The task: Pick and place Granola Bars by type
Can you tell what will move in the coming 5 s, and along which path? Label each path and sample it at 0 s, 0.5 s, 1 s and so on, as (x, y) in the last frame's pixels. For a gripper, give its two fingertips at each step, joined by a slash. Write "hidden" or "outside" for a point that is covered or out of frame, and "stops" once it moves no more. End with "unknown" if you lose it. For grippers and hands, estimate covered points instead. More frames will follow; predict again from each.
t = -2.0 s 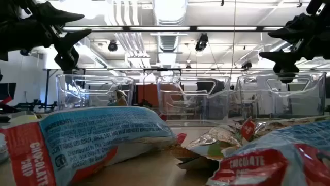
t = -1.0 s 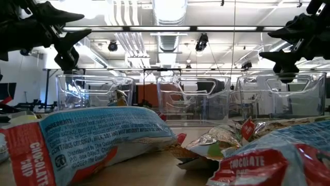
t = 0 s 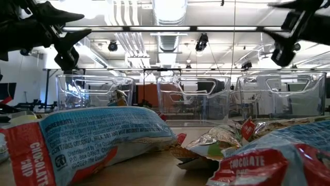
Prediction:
light blue granola bar: hidden hidden hidden hidden hidden hidden hidden hidden (236, 13) hidden (206, 117)
robot's right gripper: (267, 7)/(258, 26) (236, 4)/(235, 21) (247, 45)/(255, 56) (327, 34)/outside outside outside outside outside (294, 17)/(295, 19) (197, 60)/(199, 62) (210, 44)/(213, 54)

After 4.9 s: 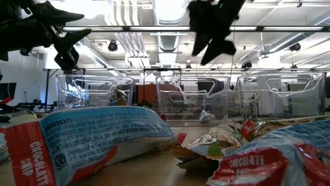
blue granola bar: hidden hidden hidden hidden hidden hidden hidden (267, 59) (262, 76) (253, 104) (250, 116)
clear plastic bin: (281, 99) (281, 99) (281, 99) (278, 99) (277, 99) (272, 100) stops
robot's right gripper: (196, 55)/(202, 63) (297, 26)/(283, 42) (305, 80)/(302, 87) (306, 78)/(307, 90) (316, 90)/outside (298, 123)/(309, 122) (295, 131)/(303, 129) (298, 110)/(298, 111) (253, 41)/(256, 43) (251, 51)/(260, 58) outside

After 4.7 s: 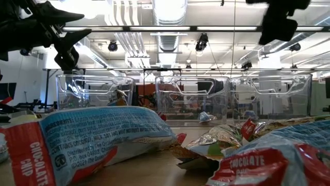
robot's left gripper: (91, 33)/(86, 23) (91, 33)/(86, 23) (91, 33)/(86, 23) (91, 33)/(86, 23) (94, 36)/(90, 26) (94, 43)/(93, 34) outside (51, 49)/(60, 45) outside outside outside
robot's right gripper: (265, 28)/(262, 43) outside outside/(316, 69) (233, 25)/(236, 36) outside/(200, 3) (213, 9)/(216, 20) (213, 12)/(215, 22) (209, 23)/(213, 30) (206, 25)/(210, 33) (204, 31)/(209, 38) (204, 31)/(209, 38)

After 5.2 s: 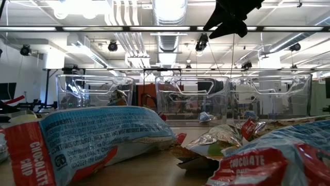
robot's left gripper: outside outside outside outside outside (93, 36)/(94, 35) (103, 74)/(111, 72) (108, 45)/(116, 39) (104, 76)/(109, 76) (109, 105)/(112, 107) (110, 123)/(113, 127)
robot's right gripper: (204, 31)/(209, 38) (204, 31)/(209, 38) (204, 32)/(209, 38) (205, 33)/(209, 39) (205, 34)/(210, 40) (204, 33)/(209, 39) (206, 35)/(211, 41) (208, 37)/(213, 43) (207, 36)/(212, 42) (209, 37)/(214, 44) (209, 37)/(214, 44)

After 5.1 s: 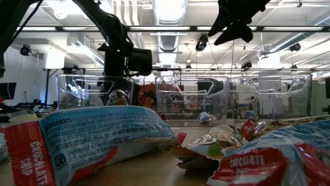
green and gold granola bar: hidden hidden (184, 42) (193, 89) (185, 114) (183, 117) stops
robot's left gripper: (110, 123)/(112, 127) (115, 111)/(115, 111) (184, 38)/(184, 37) (190, 70)/(194, 65) (176, 55)/(182, 46) (74, 52)/(77, 44) outside outside outside outside outside

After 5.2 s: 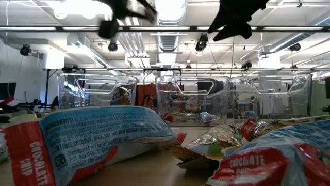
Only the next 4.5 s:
light blue granola bar: (150, 15) (181, 69) (198, 118) stops
robot's left gripper: (159, 19)/(160, 16) (188, 71)/(190, 66) (170, 68)/(179, 60) (118, 38)/(123, 23) (94, 32)/(102, 18) (96, 36)/(103, 24) (79, 55)/(87, 43) (79, 55)/(86, 43) (74, 57)/(79, 45) (77, 54)/(84, 40)
robot's right gripper: (208, 34)/(213, 41) (213, 33)/(218, 40) (213, 35)/(218, 41) (215, 39)/(218, 46) (240, 37)/(238, 51) (301, 16)/(278, 38) outside/(329, 72) outside outside outside

